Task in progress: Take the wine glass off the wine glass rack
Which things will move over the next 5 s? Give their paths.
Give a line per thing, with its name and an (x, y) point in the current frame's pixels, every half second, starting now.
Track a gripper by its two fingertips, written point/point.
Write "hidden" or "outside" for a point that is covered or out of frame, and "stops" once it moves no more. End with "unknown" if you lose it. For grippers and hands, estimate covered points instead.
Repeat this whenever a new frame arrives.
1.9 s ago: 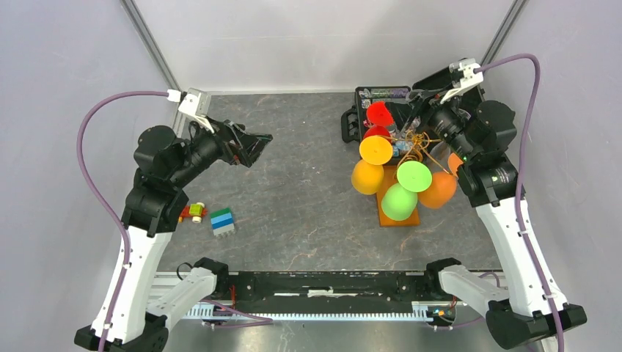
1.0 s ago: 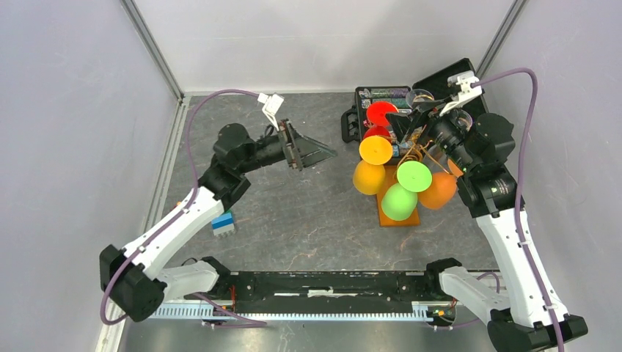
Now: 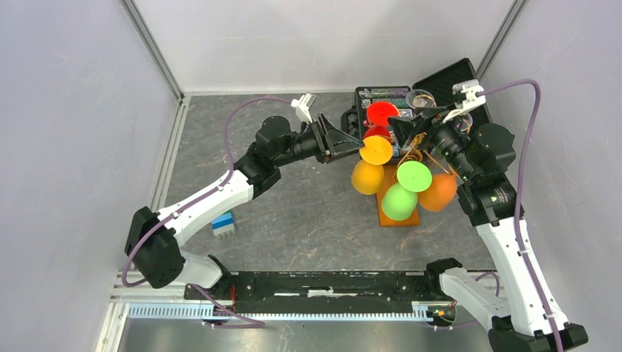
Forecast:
yellow wine glass: (371, 165) (373, 165) (374, 161) (372, 159) (370, 158) (373, 146) (384, 148) (380, 160) (353, 151) (330, 137) (317, 116)
robot's left gripper: (359, 149)/(364, 144) (372, 153)/(373, 151) (371, 151)/(371, 151) (366, 151)/(369, 147) (366, 148)/(366, 148) (366, 133)/(366, 133) (379, 139)/(379, 139) (374, 154)/(374, 154) (341, 150)/(341, 150) (317, 136)/(317, 136) (300, 115)/(300, 115)
robot's right gripper: (390, 117)/(415, 109) (392, 117)/(416, 109) (394, 117)/(419, 109) (395, 117)/(420, 110) (396, 119)/(421, 112) (399, 118)/(425, 112) (402, 120)/(432, 112) (396, 127)/(425, 111) (386, 134)/(406, 114) (374, 134)/(382, 117) (375, 131)/(380, 114)

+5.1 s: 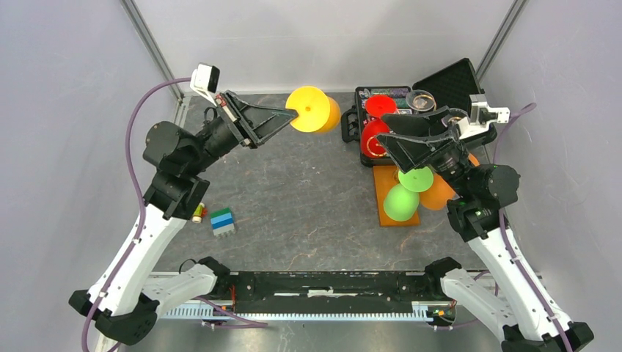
yellow wine glass: (313, 110) (317, 89) (322, 74) (320, 71) (314, 82) (319, 95) (313, 88) (298, 63) (275, 117) hidden (309, 156)
green wine glass: (407, 192) (407, 192) (407, 191) (403, 188) (395, 183) stops
robot's left gripper: (297, 110)/(297, 110) (292, 90)/(292, 90) (295, 75)/(295, 75) (275, 74)/(275, 74) (266, 80)/(266, 80) (261, 90)/(261, 90) (257, 94)/(250, 92) (248, 114)/(247, 113) (219, 151)/(244, 142) (219, 164)/(245, 155) (223, 169)/(250, 161)
robot's right gripper: (378, 133)/(383, 115) (378, 130)/(379, 114) (375, 132)/(371, 112) (367, 123)/(358, 102) (355, 116)/(342, 93) (346, 113)/(344, 109) (342, 117)/(342, 117) (301, 68)/(301, 68) (281, 130)/(281, 130) (292, 157)/(292, 157) (304, 161)/(304, 161)

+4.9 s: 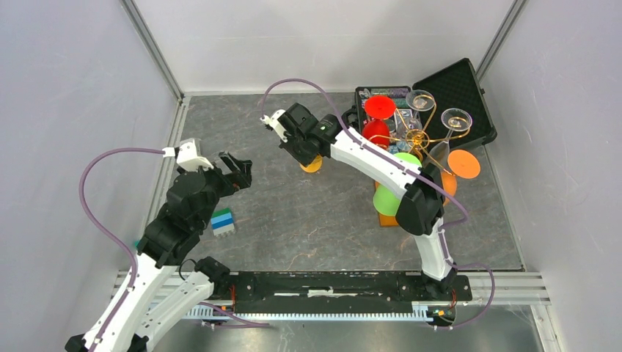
green wine glass: (397, 184) (397, 182) (398, 181) (398, 184) (398, 185) (399, 184) (403, 182) (401, 185) (410, 184) (406, 191) (404, 193)
robot's left gripper: (222, 168)/(249, 160) (225, 170)/(252, 162) (227, 170)/(254, 163) (230, 169)/(256, 163) (233, 169)/(260, 164) (237, 168)/(263, 163) stops
robot's right gripper: (303, 159)/(303, 159) (307, 163)/(307, 163) (299, 157)/(308, 146) (296, 132)/(310, 117) (356, 135)/(380, 116) (394, 169)/(413, 144) (389, 192)/(398, 163) (391, 193)/(398, 166) (393, 194)/(400, 168) (402, 195)/(409, 170) (407, 192)/(412, 175)

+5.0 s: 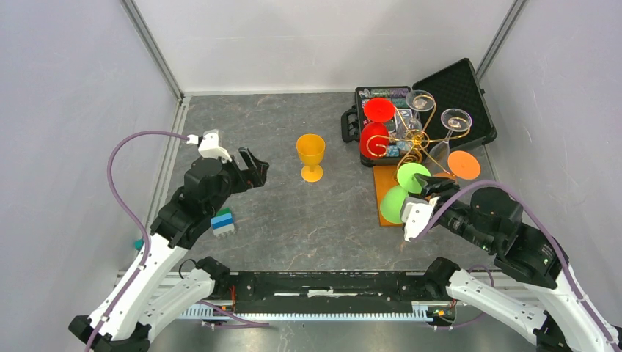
green wine glass: (403, 193) (401, 193) (400, 195) (398, 198) (395, 196) (398, 180) (412, 176) (414, 191) (387, 208) (337, 188) (322, 166)
robot's left gripper: (239, 169)/(266, 163) (240, 169)/(266, 163) (240, 169)/(267, 163) (240, 169)/(267, 164) (241, 169)/(267, 164) (241, 169)/(267, 164) (241, 170)/(267, 164) (244, 171)/(271, 166) (262, 170)/(283, 171) (275, 162)/(281, 160) (290, 160)/(288, 147)
robot's right gripper: (407, 191)/(412, 176) (407, 188)/(410, 178) (405, 193)/(408, 180) (405, 184)/(406, 181) (406, 173)/(406, 173) (406, 161)/(406, 161) (426, 157)/(426, 157) (429, 170)/(429, 170) (412, 186)/(412, 186) (371, 157)/(371, 157) (358, 138)/(358, 138)

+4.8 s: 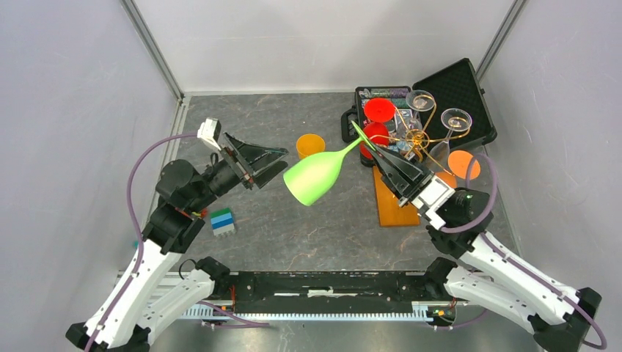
green wine glass: (324, 168) (318, 163) (313, 157) (310, 153) (308, 148) (278, 140) (252, 151) (266, 162) (275, 164) stops
robot's left gripper: (287, 161)/(287, 150) (287, 157)/(284, 144) (280, 159)/(276, 147) (286, 152)/(283, 148) (287, 147)/(287, 147) (260, 131)/(260, 131) (260, 153)/(260, 153) (281, 157)/(281, 157) (285, 161)/(287, 161) (274, 143)/(296, 148) (254, 130)/(284, 134)
robot's right gripper: (363, 142)/(363, 142) (358, 135)/(358, 135) (364, 132)/(364, 132) (349, 135)/(349, 135) (347, 136)/(350, 133) (344, 153)/(372, 125) (371, 128)/(404, 106) (390, 131)/(425, 113) (396, 132)/(431, 114) (395, 126)/(430, 107) (378, 109)/(406, 83)

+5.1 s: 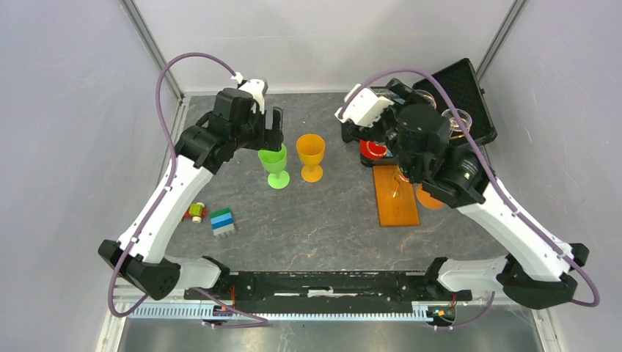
red wine glass: (377, 128) (378, 129) (379, 130) (381, 134) (379, 136) (379, 131) (380, 126) (384, 126) (370, 136) (343, 134) (322, 131)
robot's left gripper: (252, 133)/(282, 137) (220, 137)/(253, 136) (216, 136)/(249, 134) (220, 136)/(253, 135) (221, 136)/(253, 135) (221, 136)/(254, 135) (221, 136)/(254, 135) (227, 136)/(259, 136) (244, 134)/(273, 135) (270, 143)/(294, 143) (288, 137)/(294, 128)
robot's right gripper: (375, 112)/(399, 85) (351, 115)/(367, 88) (360, 114)/(370, 96) (365, 120)/(371, 107) (370, 108)/(370, 108) (373, 105)/(373, 105) (372, 97)/(372, 97) (386, 97)/(386, 97) (377, 109)/(377, 109) (356, 105)/(356, 105) (354, 96)/(354, 96)

